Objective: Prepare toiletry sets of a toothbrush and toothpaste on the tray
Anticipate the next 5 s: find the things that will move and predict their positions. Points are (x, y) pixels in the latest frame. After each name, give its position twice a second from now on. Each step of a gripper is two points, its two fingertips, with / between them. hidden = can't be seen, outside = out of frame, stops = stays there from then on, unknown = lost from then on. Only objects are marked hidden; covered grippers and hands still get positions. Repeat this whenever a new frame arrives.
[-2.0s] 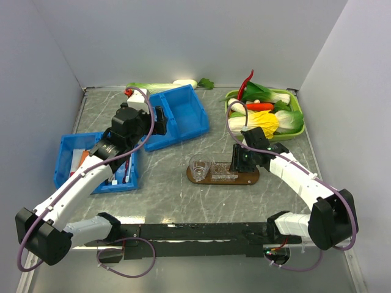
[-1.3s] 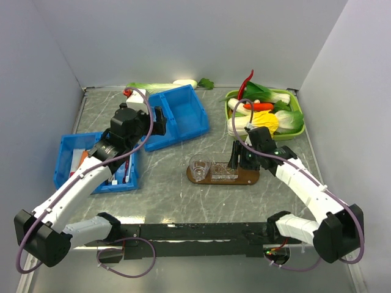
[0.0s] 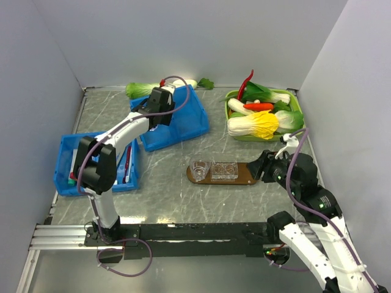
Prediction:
clear plastic cup: (153, 123) (153, 123) (153, 123) (153, 123) (153, 123) hidden (189, 127) (210, 156) (217, 165) (219, 169) (219, 171)
robot's left gripper: (154, 115)/(166, 119) (154, 117)/(161, 119) (154, 118)/(160, 120) (156, 119)/(158, 120) (157, 119)/(157, 119) (159, 111)/(159, 111) (187, 124)/(187, 124) (209, 161)/(209, 161) (214, 168)/(214, 168) (217, 171)/(217, 171) (217, 174)/(217, 174)
robot's right gripper: (247, 164)/(258, 164) (247, 166)/(258, 166) (247, 166)/(258, 166) (246, 168)/(257, 168) (246, 168)/(257, 168) (247, 168)/(260, 168) (245, 152)/(260, 150) (224, 148)/(235, 145) (217, 150)/(228, 147) (213, 156)/(224, 153) (217, 159)/(226, 157)

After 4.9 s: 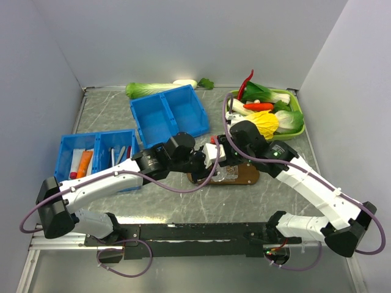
clear plastic cup: (219, 170) (218, 172) (218, 171) (220, 168) (228, 163) (245, 156) (259, 152) (255, 160) (251, 166) (249, 168) (248, 169)
robot's left gripper: (217, 174)/(217, 174) (217, 175)/(217, 175) (217, 175)/(217, 175) (218, 166)/(220, 174) (209, 152)/(217, 176) (180, 122)/(194, 137) (145, 109)/(164, 111) stops
robot's right gripper: (216, 159)/(225, 157) (217, 159)/(225, 157) (217, 160)/(220, 159) (222, 158)/(222, 158) (231, 151)/(231, 151) (260, 139)/(260, 139) (270, 150)/(270, 150) (267, 155)/(267, 155) (264, 161)/(264, 161) (260, 162)/(260, 162) (260, 163)/(260, 163)

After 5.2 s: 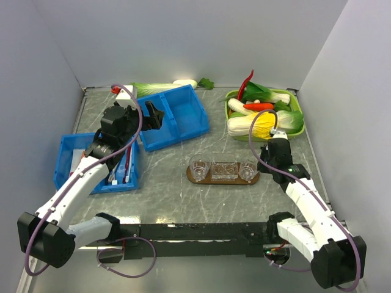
robot's left gripper: (143, 111)/(163, 112) (144, 111)/(163, 112) (144, 111)/(163, 113) (144, 111)/(163, 113) (144, 111)/(163, 113) (144, 112)/(164, 113) (144, 112)/(164, 114) (104, 115)/(125, 111) (65, 136)/(80, 127) (68, 150)/(79, 144) (73, 162)/(85, 155)
robot's right gripper: (260, 163)/(260, 163) (259, 164)/(259, 164) (259, 164)/(259, 164) (258, 164)/(258, 164) (257, 163)/(260, 164) (254, 163)/(263, 164) (251, 161)/(267, 164) (252, 160)/(268, 163) (254, 155)/(271, 158) (255, 155)/(273, 157) (255, 153)/(273, 156)

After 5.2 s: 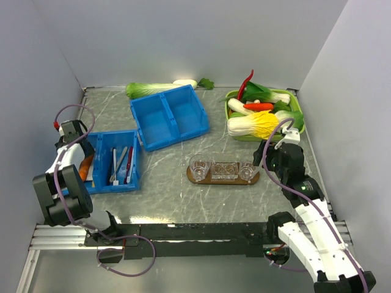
robot's left gripper: (73, 161)/(86, 154) (82, 157)/(87, 154) (79, 158)/(89, 152) (78, 165)/(89, 157) (86, 160)/(86, 160) (78, 160)/(78, 160) (71, 153)/(71, 153) (83, 163)/(87, 160) (82, 165)/(89, 159) (84, 164)/(91, 159) (87, 161)/(89, 160)

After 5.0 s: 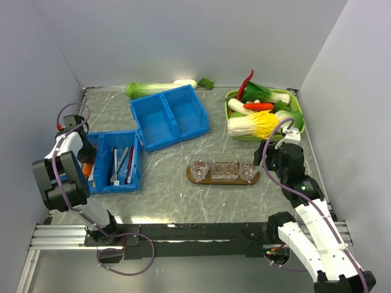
orange toothpaste tube: (89, 162) (88, 163) (88, 164) (88, 164) (88, 164) (88, 163) (88, 143) (108, 117) (169, 129) (190, 139) (192, 144)
robot's left gripper: (87, 162)/(89, 160) (83, 161)/(85, 160) (86, 163)/(88, 161) (82, 165)/(90, 160) (87, 162)/(90, 160) (86, 161)/(86, 161) (78, 152)/(78, 152) (110, 116)/(110, 116) (173, 128)/(173, 128) (188, 142)/(188, 142) (191, 146)/(191, 146)
robot's right gripper: (256, 152)/(273, 155) (256, 152)/(274, 155) (256, 152)/(274, 155) (256, 152)/(274, 155) (256, 152)/(274, 155) (257, 152)/(275, 155) (259, 151)/(277, 154) (249, 143)/(265, 142) (223, 147)/(237, 144) (202, 139)/(214, 136) (201, 137)/(205, 136)

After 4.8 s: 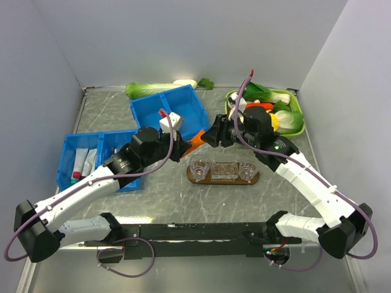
orange toothpaste tube: (192, 143) (192, 145) (195, 156) (196, 165) (207, 159) (226, 146) (237, 144) (236, 146) (235, 148) (234, 150) (232, 151)
robot's left gripper: (191, 145)/(191, 145) (191, 146)/(191, 146) (187, 142)/(199, 155) (201, 161)/(203, 172) (203, 168)/(203, 171) (184, 139)/(195, 154) (158, 125)/(177, 130) (158, 125)/(177, 131) (159, 126)/(178, 132) stops
robot's right gripper: (201, 137)/(209, 135) (201, 137)/(201, 137) (206, 141)/(206, 141) (206, 154)/(206, 154) (207, 154)/(207, 154) (233, 141)/(233, 141) (246, 136)/(246, 136) (240, 138)/(240, 138) (238, 142)/(238, 142) stops

